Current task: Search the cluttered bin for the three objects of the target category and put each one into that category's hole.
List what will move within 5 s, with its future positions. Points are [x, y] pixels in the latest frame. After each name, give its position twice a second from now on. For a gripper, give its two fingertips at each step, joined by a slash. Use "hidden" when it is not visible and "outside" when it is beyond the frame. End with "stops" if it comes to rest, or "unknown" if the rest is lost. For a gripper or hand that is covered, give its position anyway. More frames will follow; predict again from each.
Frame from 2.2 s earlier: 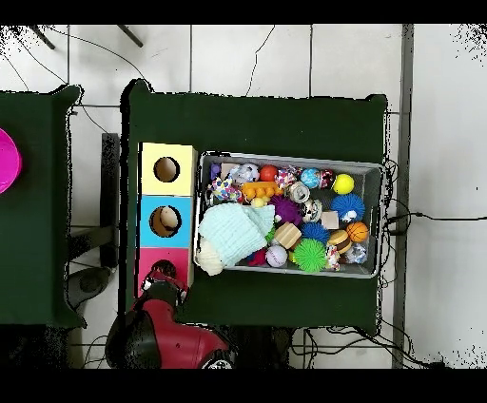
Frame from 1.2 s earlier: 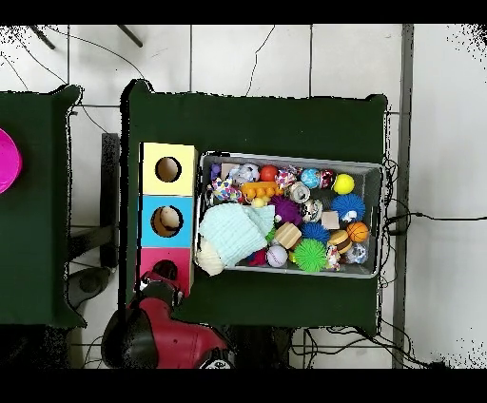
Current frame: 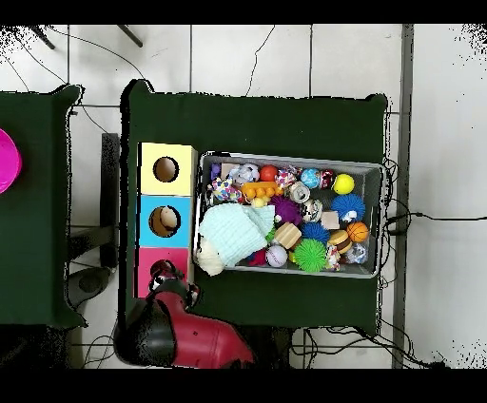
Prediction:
light blue cloth: [236, 231] [236, 231] [236, 231] [236, 231] [236, 229] [238, 226] [239, 223] [241, 221] stops
cream cloth: [221, 246] [221, 246] [221, 246] [222, 245] [223, 244] [225, 242] [227, 239] [229, 236] stops
gripper: [186, 269]/[186, 269] [235, 255]/[235, 255] [245, 255]/[245, 255] [240, 253]/[240, 253] [246, 246]/[246, 246] [248, 237]/[248, 237] [252, 227]/[264, 232] [250, 225]/[263, 231] [251, 225]/[263, 230] [254, 227]/[254, 227] [255, 225]/[255, 225]

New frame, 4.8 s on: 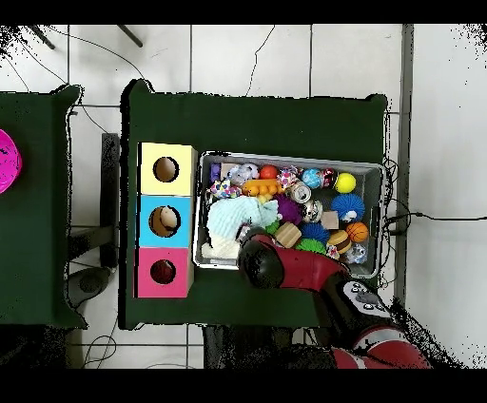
light blue cloth: [241, 221] [243, 218] [244, 215] [246, 211] [247, 206] [255, 198] [269, 195] [275, 205] [319, 222] [377, 239] [385, 246]
cream cloth: [230, 236] [231, 234] [234, 232] [236, 229] [238, 226] [246, 221] [252, 212] [255, 216] [288, 223] [336, 231] [347, 235]
gripper: [254, 226]/[254, 226] [259, 223]/[259, 223] [262, 219]/[262, 219] [267, 215]/[267, 215] [266, 208]/[266, 208] [276, 201]/[276, 201] [281, 206]/[281, 206] [280, 219]/[280, 219] [330, 234]/[330, 234] [397, 263]/[397, 263] [388, 259]/[388, 259]

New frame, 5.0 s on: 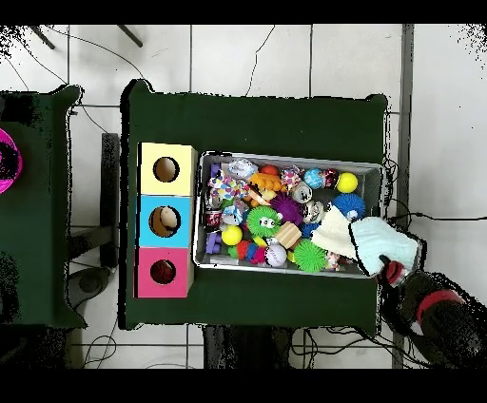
light blue cloth: [385, 246] [373, 237] [368, 216] [368, 211] stops
green spiky ball: [263, 221] [263, 221] [263, 221] [263, 221] [263, 221] [263, 221] [263, 221] [263, 221] [264, 219] [265, 213] [268, 212]
gripper: [386, 257]/[386, 257] [379, 248]/[379, 248] [373, 238]/[388, 243] [353, 232]/[369, 235] [303, 221]/[320, 221] [276, 224]/[292, 223] [259, 228]/[274, 227] [257, 226]/[271, 226] [263, 220]/[276, 220] [267, 210]/[278, 211] [277, 209]/[277, 209]

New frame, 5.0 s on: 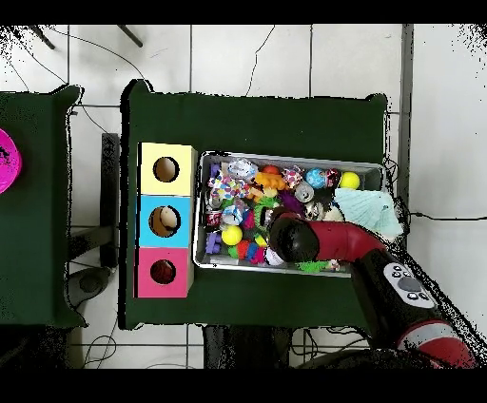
green spiky ball: [269, 211] [286, 208] [326, 205] [360, 193] [364, 187] [360, 190] [327, 195] stops
gripper: [277, 209]/[277, 209] [304, 209]/[304, 209] [341, 207]/[341, 207] [371, 197]/[371, 197] [372, 192]/[372, 192] [367, 195]/[367, 195] [339, 194]/[355, 197] [312, 194]/[328, 196] [278, 200]/[294, 200] [243, 209]/[258, 208] [231, 218]/[245, 217]

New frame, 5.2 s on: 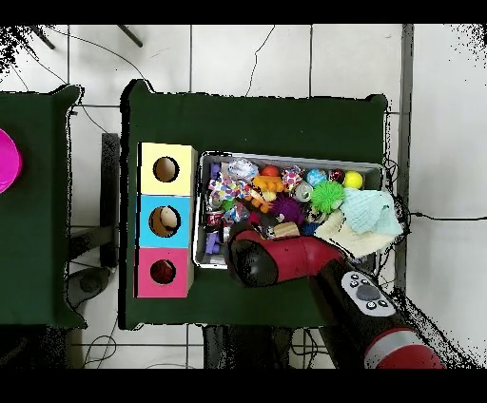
gripper: [229, 219]/[244, 218] [233, 212]/[247, 212] [234, 211]/[248, 211] [236, 210]/[251, 210] [262, 204]/[277, 206] [294, 205]/[309, 209] [296, 204]/[310, 208] [285, 202]/[299, 205] [272, 204]/[286, 207] [262, 208]/[276, 211] [255, 211]/[268, 214]

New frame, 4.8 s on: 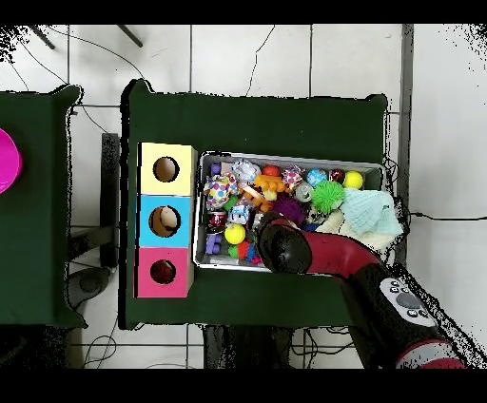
crushed blue and silver can: [240, 212] [237, 214] [236, 213] [243, 208] [243, 208] [243, 208] [243, 206] [244, 206] [247, 207] stops
gripper: [259, 210]/[273, 212] [250, 213]/[264, 216] [246, 213]/[259, 215] [246, 197]/[259, 199] [244, 194]/[257, 197] [243, 194]/[257, 197] [245, 193]/[248, 193] [247, 191]/[247, 191] [257, 197]/[257, 197] [285, 218]/[285, 218] [284, 221]/[296, 224]

